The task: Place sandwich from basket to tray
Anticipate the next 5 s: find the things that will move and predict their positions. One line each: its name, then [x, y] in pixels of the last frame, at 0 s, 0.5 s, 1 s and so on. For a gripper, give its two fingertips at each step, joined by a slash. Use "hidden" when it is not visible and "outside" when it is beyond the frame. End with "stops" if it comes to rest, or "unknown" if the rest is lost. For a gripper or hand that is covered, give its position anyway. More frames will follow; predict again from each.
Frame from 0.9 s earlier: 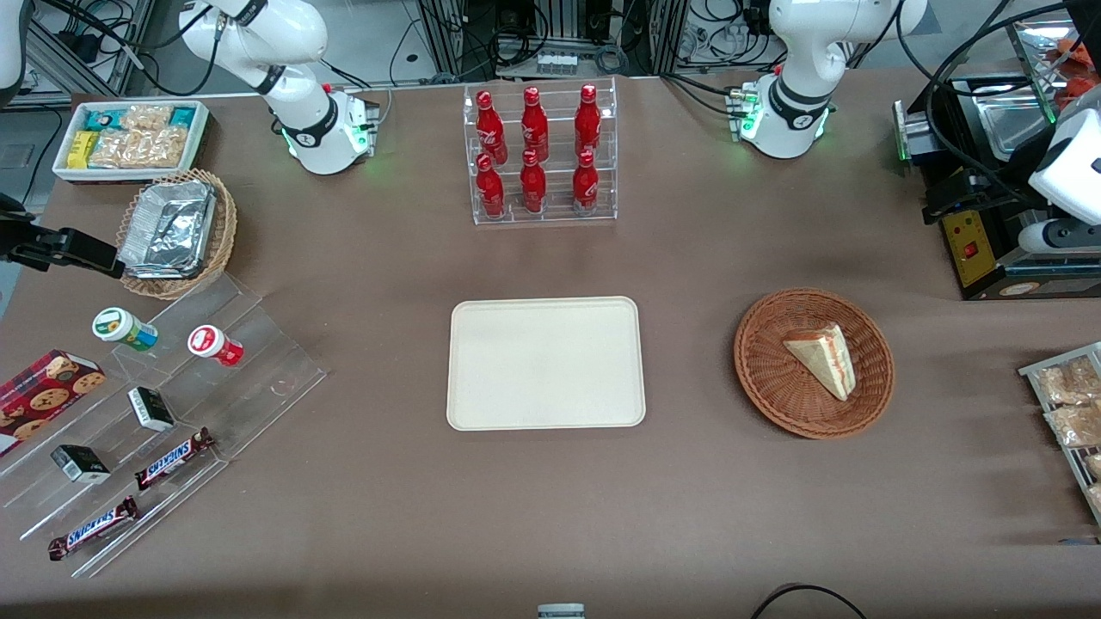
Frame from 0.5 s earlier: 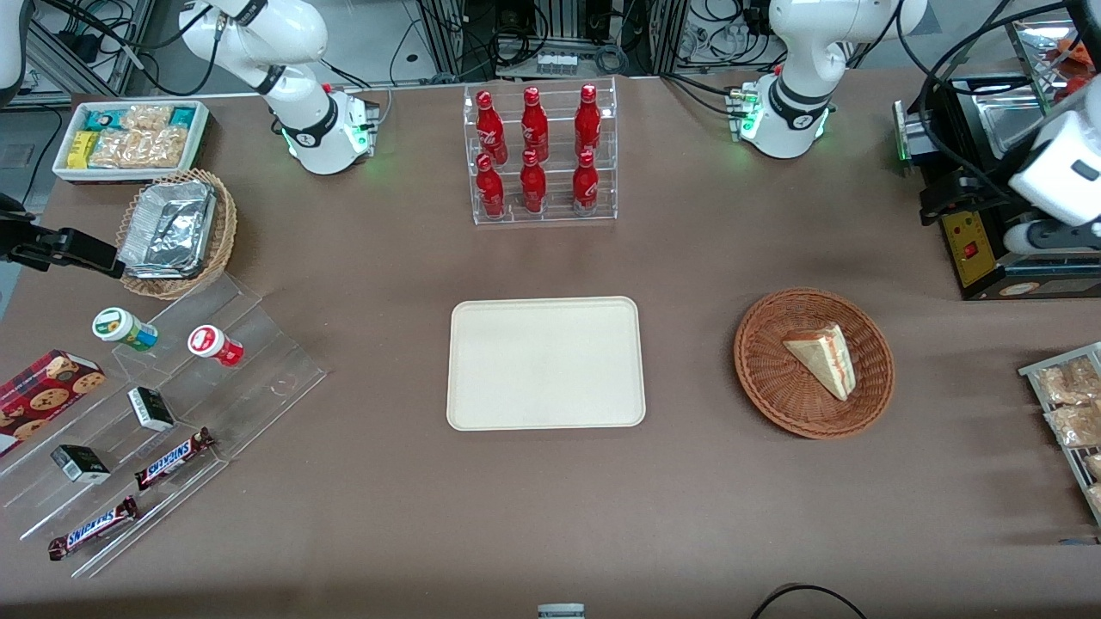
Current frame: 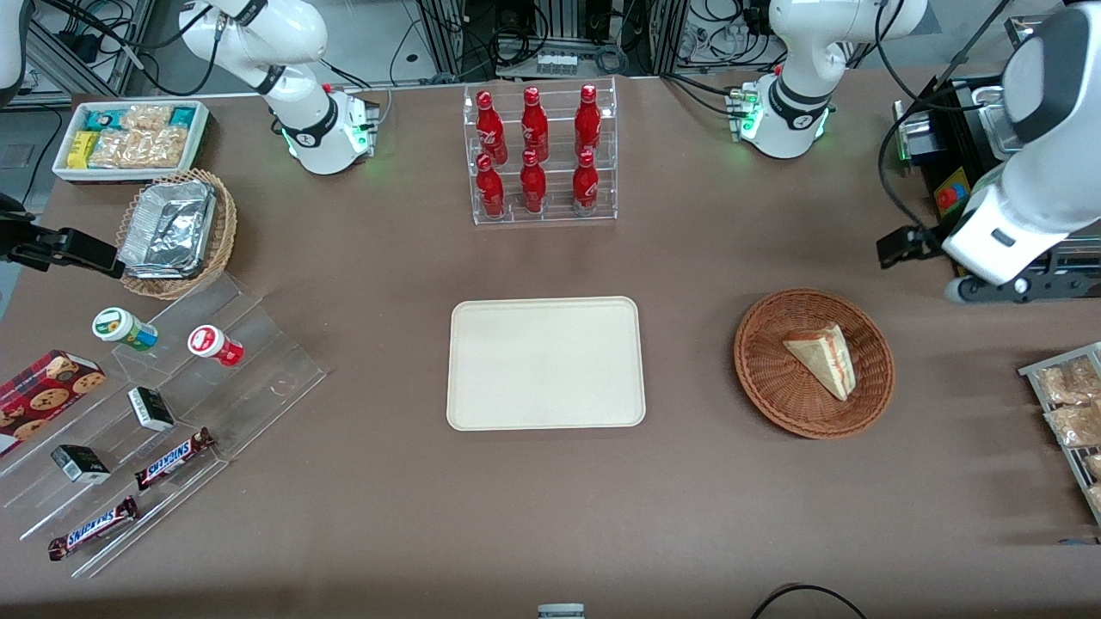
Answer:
triangular sandwich: [824, 358] [824, 358] [824, 358] [824, 359] [824, 360] [825, 361] [820, 362] [783, 356] [700, 352] [610, 350] [572, 355]
gripper: [886, 262]/[952, 258] [854, 308]/[908, 292] [834, 334]/[880, 313] [821, 345]/[860, 320] [812, 354]/[850, 329] [812, 356]/[834, 338] [824, 352]/[833, 344] [809, 339]/[818, 335] [698, 324]/[708, 322] [600, 319]/[609, 319] [570, 334]/[579, 334]

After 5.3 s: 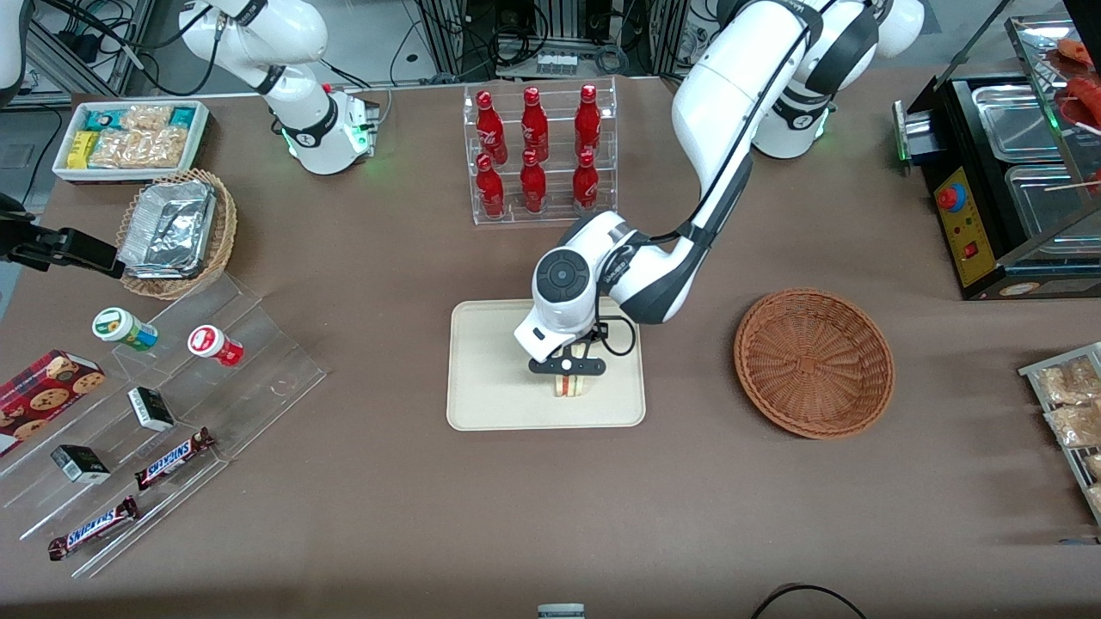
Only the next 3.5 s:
gripper: [568, 343]/[576, 343] [567, 347]/[576, 347] [550, 348]/[589, 349] [553, 349]/[602, 350] [641, 387]/[696, 380] [772, 379]/[833, 377] [838, 323]/[905, 317] [900, 239]/[970, 230]

